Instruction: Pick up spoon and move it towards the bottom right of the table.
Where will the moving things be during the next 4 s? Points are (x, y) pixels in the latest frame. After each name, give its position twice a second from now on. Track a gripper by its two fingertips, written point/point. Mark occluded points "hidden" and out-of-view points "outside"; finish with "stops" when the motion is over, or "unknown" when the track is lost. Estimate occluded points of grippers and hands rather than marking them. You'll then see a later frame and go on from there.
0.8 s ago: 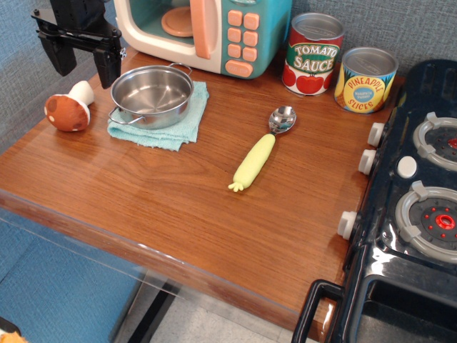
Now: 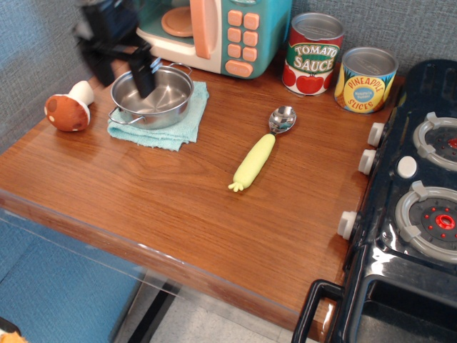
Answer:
spoon with yellow-green handle: (263, 149) (263, 149) (263, 149) (263, 148) (264, 149) (303, 180) (303, 204) (298, 215) (297, 217)
black robot gripper: (106, 86)/(146, 97) (203, 98)/(246, 114) (246, 149)/(287, 170) (243, 158)/(276, 174) (244, 161)/(265, 170) (280, 193)/(302, 205) (280, 217)/(304, 230) (262, 219)/(298, 238) (252, 196)/(301, 225)

